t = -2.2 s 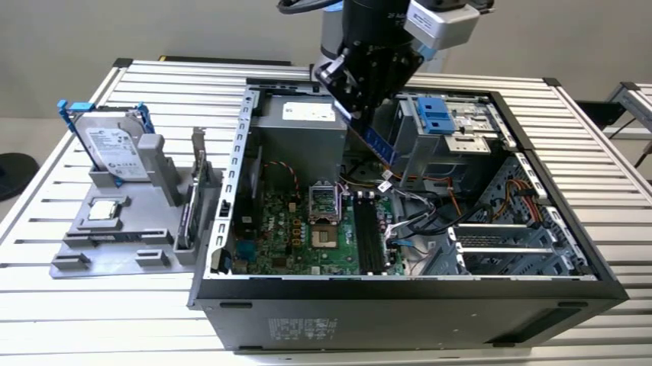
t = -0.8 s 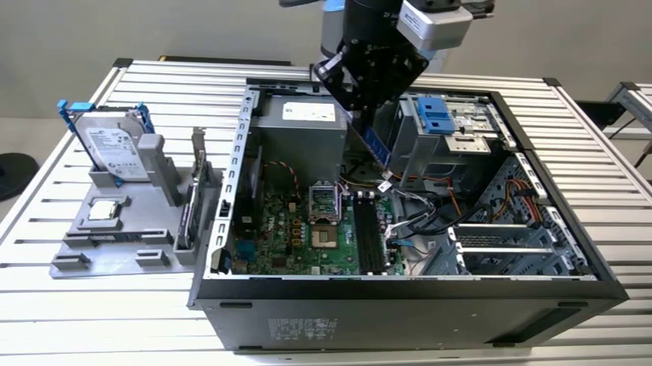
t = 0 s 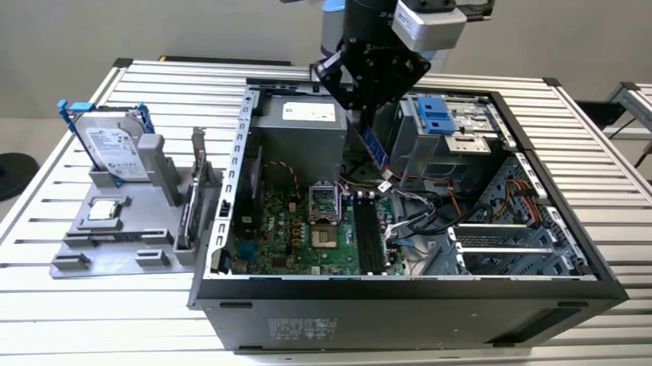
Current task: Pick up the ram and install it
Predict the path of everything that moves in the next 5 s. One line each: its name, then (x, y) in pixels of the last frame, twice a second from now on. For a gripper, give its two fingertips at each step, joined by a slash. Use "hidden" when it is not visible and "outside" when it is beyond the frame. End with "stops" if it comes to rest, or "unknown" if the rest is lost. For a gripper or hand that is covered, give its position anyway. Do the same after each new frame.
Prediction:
blue RAM stick: (366, 136) (366, 136) (366, 137) (366, 137) (367, 137) (368, 137) (371, 137) (375, 137) (378, 139) (381, 140) (383, 141)
gripper: (361, 129)/(361, 129) (362, 129)/(362, 129) (362, 129)/(362, 129) (362, 129)/(362, 129) (363, 129)/(363, 129) (365, 129)/(365, 129) (368, 130)/(368, 130) (373, 130)/(373, 130) (375, 131)/(375, 131) (380, 132)/(380, 132) (382, 134)/(382, 134)

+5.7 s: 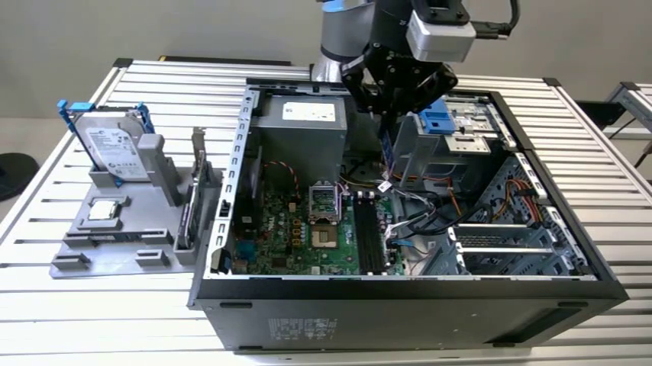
blue RAM stick: (386, 143) (387, 145) (389, 146) (390, 148) (392, 150) (392, 152) (392, 153) (393, 154) stops
gripper: (383, 134)/(383, 134) (384, 136)/(384, 136) (385, 137)/(385, 137) (387, 139)/(387, 139) (389, 140)/(389, 140) (389, 141)/(389, 141) (389, 141)/(389, 141) (390, 143)/(390, 143) stops

